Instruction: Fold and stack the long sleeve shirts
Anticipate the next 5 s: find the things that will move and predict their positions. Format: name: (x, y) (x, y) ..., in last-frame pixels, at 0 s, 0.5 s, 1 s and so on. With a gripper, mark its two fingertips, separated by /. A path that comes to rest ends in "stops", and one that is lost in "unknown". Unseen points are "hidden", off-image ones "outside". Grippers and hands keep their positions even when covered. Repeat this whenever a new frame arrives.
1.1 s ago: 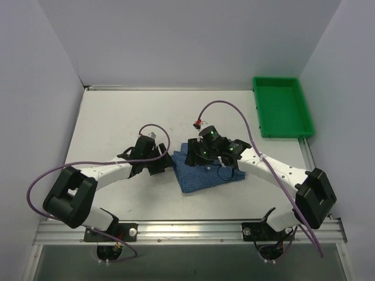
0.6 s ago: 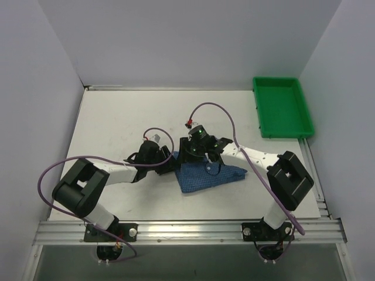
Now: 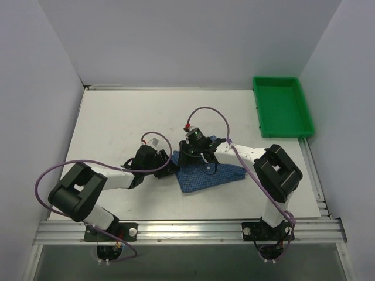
blue checked shirt: (207, 167) (207, 167) (207, 167) (202, 168) (196, 168) (195, 168) (190, 166) (187, 164) (196, 165) (215, 169) (221, 174)
robot's left gripper: (173, 172)/(179, 168) (180, 172)/(180, 172) (180, 172)/(180, 172) (174, 174)/(174, 174) (155, 164)/(165, 159) (169, 173)/(173, 171) (159, 164)/(167, 159) (144, 180)/(160, 173) (161, 175)/(166, 173) (193, 185)/(201, 185) (144, 168)/(159, 160)
robot's right gripper: (178, 164)/(183, 164) (179, 165)/(179, 165) (178, 167)/(178, 167) (175, 166)/(181, 165) (209, 148)/(219, 149) (217, 168)/(223, 171) (223, 170)/(230, 173) (227, 167)/(239, 171) (228, 170)/(240, 173) (216, 164)/(230, 165) (190, 162)/(204, 159)

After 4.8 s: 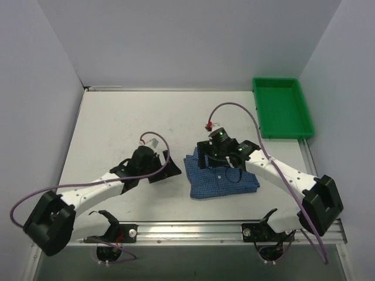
blue checked shirt: (221, 174) (221, 173) (228, 173) (264, 175) (284, 178) stops
robot's left gripper: (166, 176)/(181, 170) (121, 166)/(136, 157) (120, 166)/(135, 157) (121, 166)/(136, 157) (122, 165)/(137, 157) (122, 165)/(137, 157) (122, 165)/(137, 157) (122, 165)/(137, 157) (122, 164)/(136, 156) (87, 151)/(110, 146) (63, 179)/(88, 172)
robot's right gripper: (200, 163)/(214, 161) (178, 167)/(189, 164) (193, 169)/(193, 169) (233, 168)/(233, 168) (242, 164)/(246, 163) (243, 185)/(248, 185) (251, 185)/(255, 187) (260, 185)/(262, 186) (256, 179)/(262, 183) (301, 166)/(324, 181) (326, 208)/(353, 220)

